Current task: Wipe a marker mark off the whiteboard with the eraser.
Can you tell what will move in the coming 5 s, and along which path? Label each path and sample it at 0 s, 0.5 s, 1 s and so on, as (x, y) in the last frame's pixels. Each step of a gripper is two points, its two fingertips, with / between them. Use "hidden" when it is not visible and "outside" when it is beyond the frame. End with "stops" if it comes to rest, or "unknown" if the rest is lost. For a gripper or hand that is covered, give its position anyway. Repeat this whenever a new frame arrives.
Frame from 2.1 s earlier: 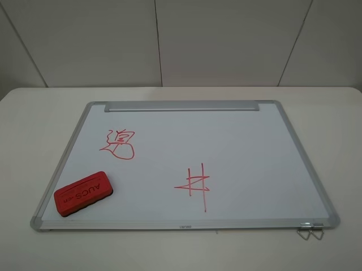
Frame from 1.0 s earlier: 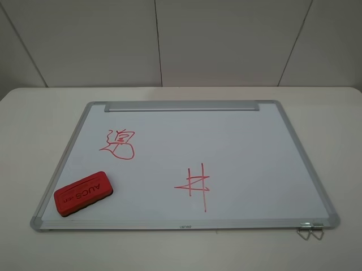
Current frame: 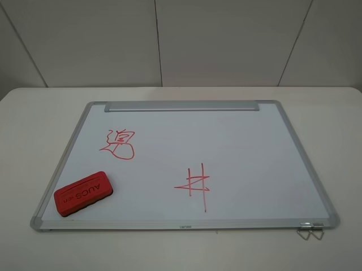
red whiteboard eraser: (83, 194) (83, 194) (83, 194) (83, 194) (83, 194) (83, 194) (83, 194) (83, 194) (83, 194) (83, 194) (87, 177)
black robot gripper: outside outside outside (81, 187)/(64, 160) (81, 193)/(66, 168) (82, 200)/(68, 176) (85, 204)/(71, 178) (87, 209)/(73, 180) (89, 212)/(75, 181) (85, 211)/(75, 183) (94, 188)/(77, 168)

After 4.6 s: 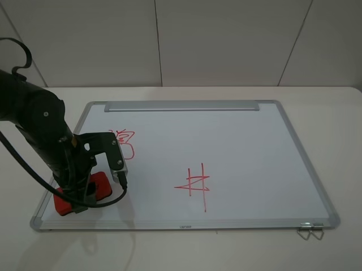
red whiteboard eraser: (83, 194) (88, 171) (89, 150) (89, 145) (89, 140) (96, 135) (129, 138) (142, 145) (136, 146) (128, 146) (121, 146)
black robot gripper: (84, 211)/(75, 183) (98, 180)/(78, 163) (106, 150)/(76, 145) (105, 146)/(77, 141) (104, 141)/(78, 137) (109, 137)/(85, 134) (143, 141)/(119, 135) (156, 148)/(131, 141) (150, 149)/(124, 143) (142, 149)/(117, 143) (135, 150)/(109, 143)

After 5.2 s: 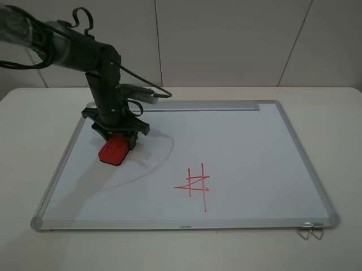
red whiteboard eraser: (118, 146) (148, 154) (141, 148) (110, 160) (93, 172) (76, 185) (67, 190) (68, 189) stops
black robot gripper: (132, 150)/(106, 143) (162, 158)/(137, 151) (157, 152)/(128, 145) (127, 162)/(96, 157) (110, 173)/(79, 169) (94, 184)/(61, 181) (81, 177)/(45, 175) (72, 153)/(31, 150) (63, 128)/(16, 125) (15, 98)/(0, 96) outside

